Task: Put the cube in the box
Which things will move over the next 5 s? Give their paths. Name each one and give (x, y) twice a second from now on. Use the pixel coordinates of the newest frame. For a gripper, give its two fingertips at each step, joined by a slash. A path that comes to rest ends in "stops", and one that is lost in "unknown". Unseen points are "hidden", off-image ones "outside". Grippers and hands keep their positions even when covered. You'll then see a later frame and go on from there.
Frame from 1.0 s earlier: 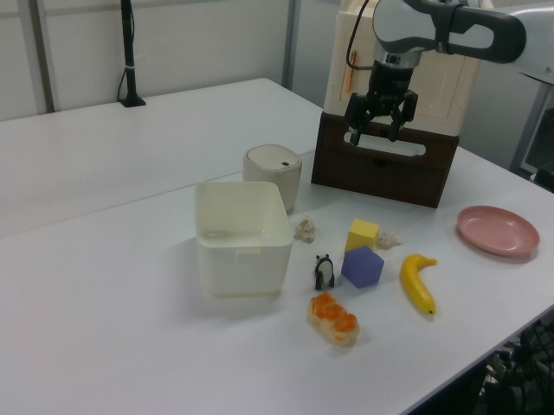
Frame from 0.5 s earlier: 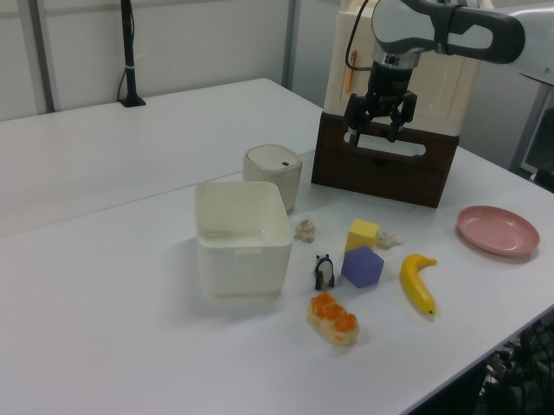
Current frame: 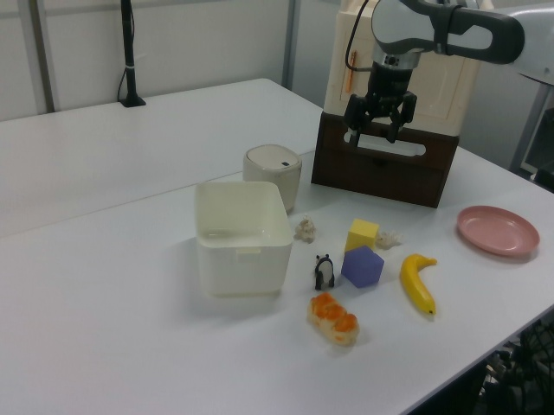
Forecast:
yellow cube: (362, 238) (362, 238) (362, 238) (362, 238) (362, 238) (362, 238) (362, 238) (361, 237) (356, 229) (317, 176) (247, 187)
black robot gripper: (354, 147)/(391, 143) (355, 149)/(391, 144) (361, 156)/(392, 149) (369, 167)/(388, 157) (364, 190)/(379, 173) (358, 227)/(369, 207) (354, 241)/(363, 223) (355, 244)/(362, 228) (351, 232)/(359, 218) (308, 176)/(325, 163) (239, 182)/(263, 170)

